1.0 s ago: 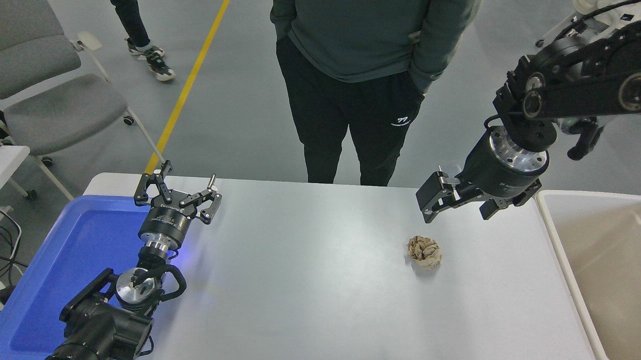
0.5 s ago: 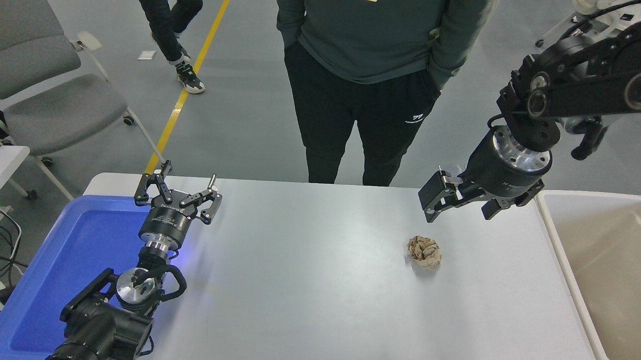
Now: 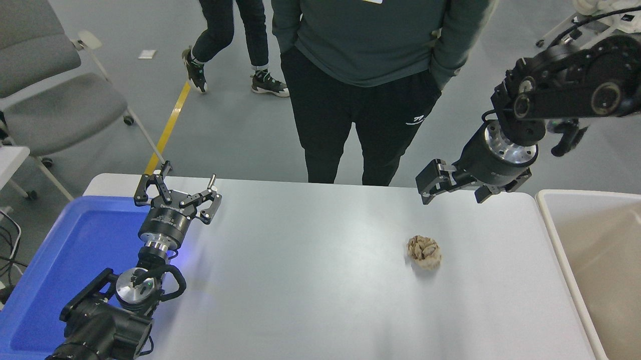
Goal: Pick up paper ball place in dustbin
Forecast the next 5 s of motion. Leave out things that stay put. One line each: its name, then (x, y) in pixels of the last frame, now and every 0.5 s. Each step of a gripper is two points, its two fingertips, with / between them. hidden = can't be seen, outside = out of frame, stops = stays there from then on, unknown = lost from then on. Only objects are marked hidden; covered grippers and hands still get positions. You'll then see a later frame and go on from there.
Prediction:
crumpled brown paper ball: (425, 251) (425, 251) (425, 251) (426, 252) (429, 256) (440, 247) (483, 196) (528, 146) hidden hidden hidden
robot's right gripper: (429, 194)/(477, 194) (427, 182)/(467, 183) (414, 219)/(450, 220) (415, 240)/(451, 239) (429, 249)/(441, 249) (436, 249)/(436, 249) (480, 198)/(480, 198) (534, 137)/(534, 137) outside outside outside

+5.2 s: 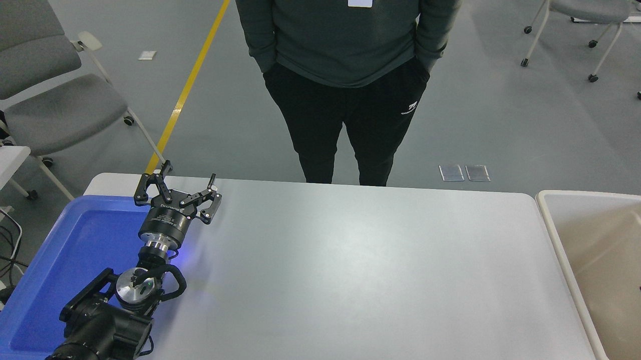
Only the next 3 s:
robot's right gripper: outside outside outside (574, 124)/(576, 162) (473, 90)/(462, 129) (447, 117)/(419, 147) unknown

